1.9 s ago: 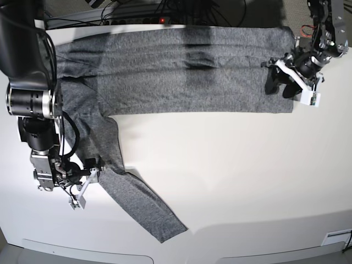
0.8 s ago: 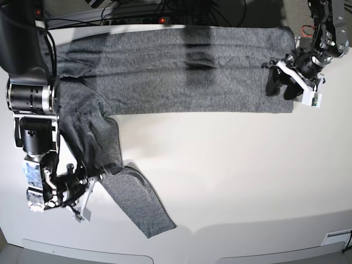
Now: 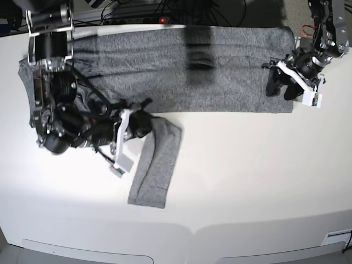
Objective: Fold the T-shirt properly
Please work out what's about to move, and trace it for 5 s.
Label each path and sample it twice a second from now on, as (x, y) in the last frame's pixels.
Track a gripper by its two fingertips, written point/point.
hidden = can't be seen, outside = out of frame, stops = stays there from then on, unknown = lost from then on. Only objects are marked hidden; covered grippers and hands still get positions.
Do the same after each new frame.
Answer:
grey long-sleeved T-shirt: (156, 84) (157, 80) (157, 79) (157, 79) (157, 79) (157, 79) (157, 79) (157, 79) (158, 79) (159, 78) (162, 77)
robot's left gripper: (278, 98)/(264, 93) (278, 98)/(264, 93) (278, 98)/(264, 93) (278, 99)/(264, 94) (221, 118)/(206, 109) (157, 139)/(141, 128) (162, 155)/(147, 147) (152, 144)/(138, 134) (157, 145)/(144, 135) (152, 129)/(151, 129) (158, 141)/(157, 141)
robot's right gripper: (150, 135)/(149, 135) (167, 87)/(166, 88) (177, 83)/(176, 85) (187, 78)/(177, 94) (81, 126)/(67, 134) (50, 88)/(38, 89) (49, 89)/(37, 90) stops

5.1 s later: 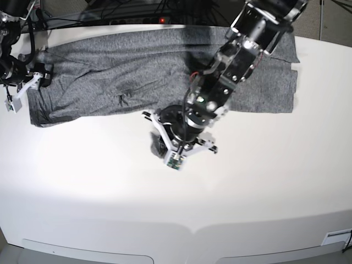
robot's left gripper: (158, 149)/(157, 149) (226, 119)/(226, 118) (267, 84)/(266, 83) (281, 77)/(280, 77) (293, 78)/(278, 76) (307, 78)/(295, 76) (297, 73)/(290, 74) (287, 67)/(283, 68) (282, 72)/(278, 74) (300, 69)/(293, 68) (293, 61)/(285, 60)

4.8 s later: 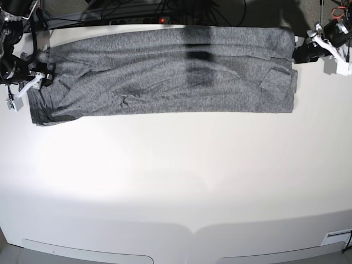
grey long-sleeved T-shirt: (164, 74) (164, 74) (164, 74) (163, 74) (182, 76) (206, 78) (201, 78) (198, 78) (180, 77) (162, 76) (154, 76)
robot's left gripper: (301, 61)/(293, 60) (278, 63)/(270, 62) (275, 75)/(266, 73) (267, 78)/(266, 78) (308, 82)/(307, 82) (333, 92)/(331, 92) (320, 88)/(319, 88) (307, 89)/(306, 89) (282, 101)/(281, 100) (196, 87)/(195, 86) (160, 86)/(146, 78)
robot's right gripper: (52, 89)/(40, 89) (52, 89)/(40, 90) (52, 89)/(40, 90) (52, 89)/(40, 90) (53, 92)/(41, 92) (54, 92)/(42, 93) (55, 105)/(45, 105) (38, 125)/(31, 126) stops

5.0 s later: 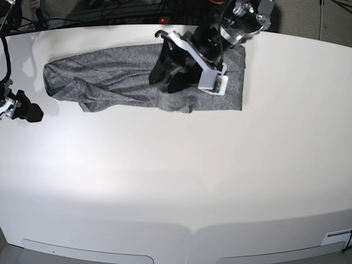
grey long-sleeved T-shirt: (154, 76) (154, 76) (154, 76) (154, 76) (154, 76) (154, 75) (151, 72) (149, 69) (147, 67) stops
robot's left gripper: (160, 86)/(146, 78) (175, 82)/(160, 72) (190, 83)/(190, 83) (193, 79)/(193, 79) (155, 91)/(154, 91) (137, 117)/(137, 117) (188, 128)/(188, 128) (197, 88)/(197, 88) (190, 108)/(190, 108) (184, 72)/(184, 72) (154, 78)/(154, 78)
robot's right gripper: (38, 126)/(31, 126) (38, 126)/(31, 126) (38, 126)/(31, 126) (38, 125)/(31, 126) (40, 121)/(32, 122) (40, 121)/(32, 122) (40, 122)/(32, 123) (43, 122)/(35, 122) (46, 121)/(38, 121) (41, 131)/(33, 131) (41, 130)/(33, 130)

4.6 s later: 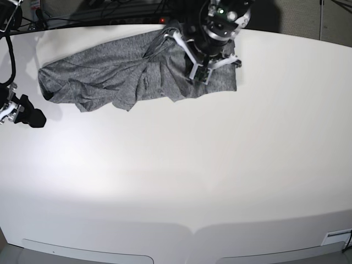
grey long-sleeved T-shirt: (147, 67) (145, 69) (143, 71) (141, 73) (141, 73) (141, 73) (141, 73) (141, 72) (141, 72) (142, 75) (160, 85)
robot's left gripper: (182, 74)/(181, 74) (151, 81)/(151, 81) (131, 99)/(131, 99) (169, 59)/(169, 59) (154, 38)/(154, 38) (122, 39)/(122, 39) (158, 53)/(158, 53) (155, 39)/(155, 39) (149, 54)/(149, 54) (198, 67)/(198, 66) (235, 87)/(235, 87)
robot's right gripper: (41, 131)/(33, 131) (41, 130)/(33, 130) (41, 130)/(33, 130) (41, 130)/(33, 130) (41, 130)/(33, 130) (38, 136)/(30, 137) (39, 135)/(31, 135) (39, 135)/(31, 135) (33, 137)/(24, 138) (35, 134)/(27, 134) (48, 127)/(40, 128)

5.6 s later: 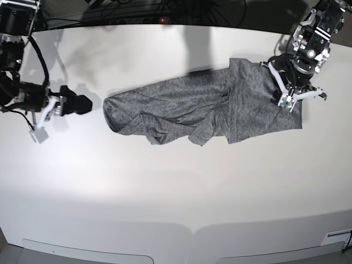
grey long-sleeved T-shirt: (212, 106) (210, 105) (206, 104) (205, 104) (204, 104) (203, 104) (188, 102) (180, 100) (190, 97) stops
robot's left gripper: (269, 89)/(269, 89) (266, 88)/(266, 88) (261, 89)/(261, 88) (261, 88)/(261, 88) (261, 88)/(261, 88) (259, 88)/(259, 88) (221, 86)/(220, 86) (209, 87)/(209, 87) (210, 88)/(210, 88) (208, 100)/(208, 100) (217, 109)/(217, 108)
robot's right gripper: (87, 117)/(76, 120) (113, 128)/(98, 134) (111, 131)/(97, 134) (105, 137)/(91, 139) (123, 123)/(111, 124) (115, 123)/(114, 123) (104, 131)/(103, 131) (160, 138)/(160, 139) (229, 97)/(228, 98) (241, 104)/(240, 105) (235, 122)/(234, 123)

